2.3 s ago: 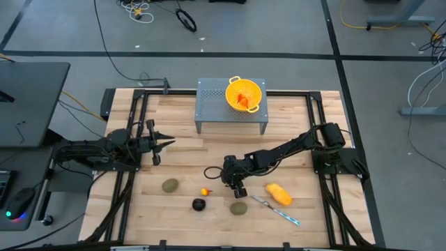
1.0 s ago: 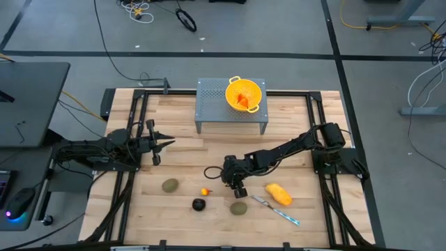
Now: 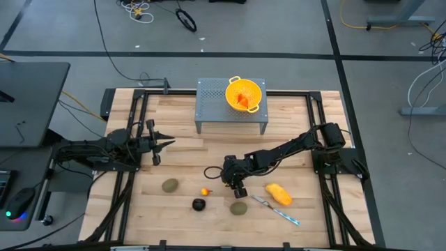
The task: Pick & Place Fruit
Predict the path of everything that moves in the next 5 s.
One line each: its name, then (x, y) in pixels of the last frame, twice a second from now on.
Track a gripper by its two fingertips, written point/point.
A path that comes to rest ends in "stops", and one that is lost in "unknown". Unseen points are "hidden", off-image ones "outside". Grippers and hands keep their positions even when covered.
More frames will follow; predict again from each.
small yellow-orange fruit: (227, 183) (227, 183) (227, 183) (227, 183) (227, 183) (227, 183) (223, 178) (223, 148) (235, 105) (244, 91) (247, 93)
robot's right gripper: (226, 186)/(225, 180) (226, 186)/(225, 180) (226, 186)/(225, 180) (226, 186)/(225, 180) (226, 186)/(225, 179) (225, 186)/(223, 180) (222, 182)/(220, 175) (219, 154)/(220, 146) (232, 104)/(236, 97) (241, 90)/(247, 85) (240, 92)/(247, 85)

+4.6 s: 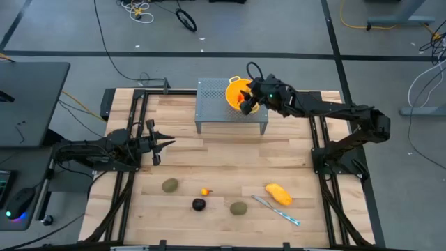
small yellow-orange fruit: (246, 90) (247, 94) (248, 97) stops
robot's left gripper: (175, 138)/(176, 141) (175, 138)/(176, 141) (175, 138)/(176, 141) (175, 138)/(176, 141) (175, 138)/(176, 141) (175, 138)/(176, 141) (175, 138)/(176, 141) (174, 139)/(175, 142) (173, 140)/(173, 143) (172, 132)/(171, 135) (168, 127)/(167, 133)
robot's right gripper: (241, 91)/(247, 85) (240, 92)/(247, 85) (235, 104)/(241, 93) (230, 124)/(234, 112) (230, 141)/(232, 129) (230, 145)/(231, 132) (230, 146)/(232, 131) (231, 146)/(232, 130) (231, 146)/(233, 130) (230, 143)/(233, 127) (230, 141)/(234, 125)

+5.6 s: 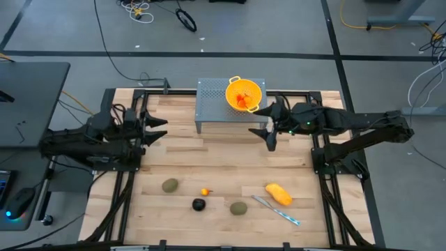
robot's left gripper: (168, 122)/(168, 132) (172, 115)/(172, 128) (176, 129)/(173, 144) (175, 154)/(171, 168) (176, 167)/(173, 182) (174, 172)/(172, 189) (169, 172)/(169, 189) (166, 173)/(167, 189) (168, 174)/(170, 190) (167, 178)/(169, 194) (169, 178)/(172, 194)
robot's right gripper: (249, 129)/(254, 113) (257, 123)/(263, 107) stops

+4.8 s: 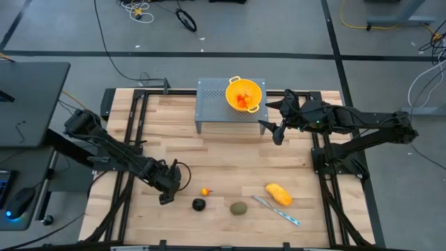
brown-green kiwi: hidden hidden hidden hidden hidden hidden hidden hidden hidden (196, 129) (207, 113)
robot's left gripper: (169, 178)/(172, 194) (169, 177)/(173, 193) (169, 178)/(172, 193) (170, 178)/(172, 192) (171, 180)/(173, 191) (170, 181)/(172, 192) (173, 181)/(175, 192) (178, 167)/(178, 179) (185, 152)/(186, 165) (196, 120)/(199, 133) (200, 98)/(205, 109)
robot's right gripper: (258, 121)/(265, 105) (259, 121)/(266, 105) (259, 118)/(267, 103) (259, 118)/(267, 103) (259, 118)/(267, 103) (259, 118)/(267, 103) (259, 118)/(267, 103) (259, 118)/(267, 103) (259, 118)/(267, 103) (264, 112)/(273, 98) (266, 110)/(275, 96)

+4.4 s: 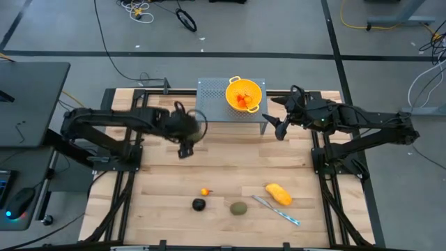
brown-green kiwi: (194, 132) (205, 116) (215, 101) (225, 85) (229, 81) (234, 80) (238, 84) (238, 85) (240, 97) stops
robot's left gripper: (193, 130)/(196, 142) (200, 99)/(204, 111) (209, 83)/(214, 94) (225, 80)/(230, 91) (232, 77)/(237, 88) (235, 76)/(241, 87) (237, 81)/(242, 91) (237, 81)/(242, 92) (236, 81)/(242, 93) (229, 84)/(233, 97) (217, 115)/(217, 124)

